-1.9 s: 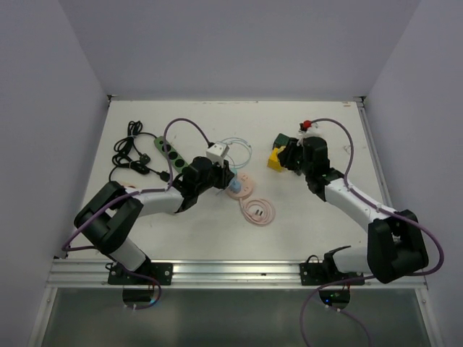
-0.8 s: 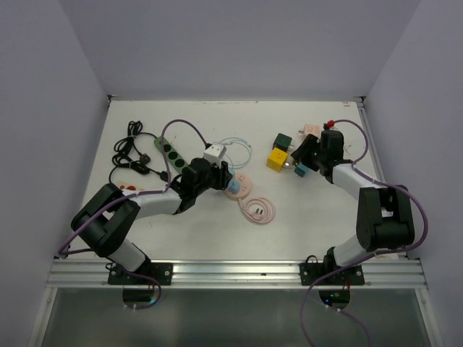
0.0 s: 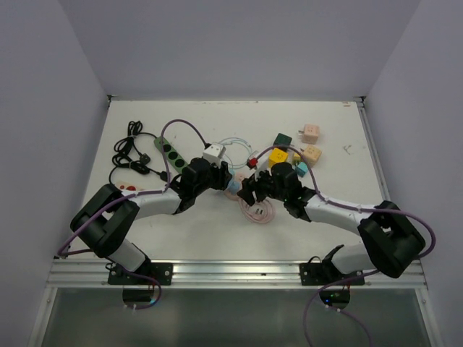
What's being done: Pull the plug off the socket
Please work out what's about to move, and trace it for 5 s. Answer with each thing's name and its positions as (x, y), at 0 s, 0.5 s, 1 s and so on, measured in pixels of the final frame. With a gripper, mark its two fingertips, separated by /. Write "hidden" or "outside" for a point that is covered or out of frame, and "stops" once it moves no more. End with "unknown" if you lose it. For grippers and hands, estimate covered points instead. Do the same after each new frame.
blue plug: (234, 187) (233, 186) (233, 186) (231, 188) (234, 187) (235, 186) (236, 186) (248, 188) (255, 192) (256, 196) (257, 200)
robot's right gripper: (238, 193)/(248, 182) (231, 192)/(241, 180) (230, 188)/(234, 183) (229, 192)/(233, 186) (232, 190)/(236, 185) (233, 190)/(238, 185) (233, 190)/(237, 184) (242, 188)/(247, 183) (251, 197)/(258, 191) (240, 206)/(254, 191) (256, 179)/(272, 176)

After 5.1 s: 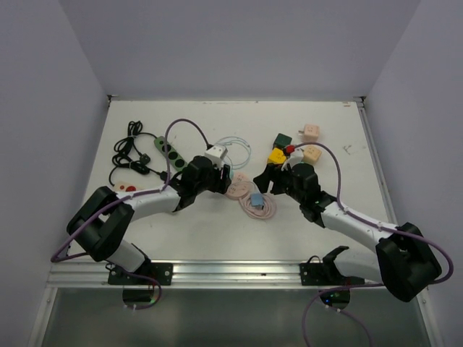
robot's left gripper: (218, 176)/(231, 181) (225, 174)/(236, 179) (226, 178)/(232, 181) (223, 180)/(229, 183) (225, 177)/(231, 180) (225, 175)/(231, 178) (224, 175)/(230, 177) (223, 174)/(229, 175) (227, 174)/(234, 177) (224, 174)/(230, 175) (215, 168)/(222, 169)
robot's right gripper: (254, 179)/(269, 177) (249, 179)/(263, 179) (246, 180)/(259, 180) (241, 179)/(254, 181) (237, 180)/(245, 181) (240, 177)/(245, 179) (243, 176)/(247, 177) (243, 175)/(247, 176) (245, 176)/(249, 177) (244, 177)/(249, 178) (249, 180)/(253, 181)

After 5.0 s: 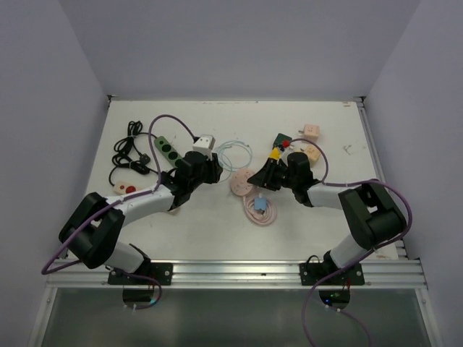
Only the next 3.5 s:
round pink socket: (243, 182) (246, 175) (246, 172) (246, 173) (249, 174) stops
blue plug: (260, 205) (261, 199) (261, 197) stops
robot's left gripper: (215, 168)/(222, 169) (217, 181)/(228, 184) (206, 184)/(227, 189) (203, 170)/(226, 174) (189, 159)/(215, 162) (150, 150)/(179, 150) (148, 154)/(178, 155) (148, 154)/(177, 155)
robot's right gripper: (249, 180)/(253, 181) (250, 173)/(255, 175) (250, 170)/(255, 172) (246, 165)/(260, 168) (255, 146)/(275, 146) (291, 148)/(318, 150) (302, 165)/(330, 168) (302, 165)/(329, 169)

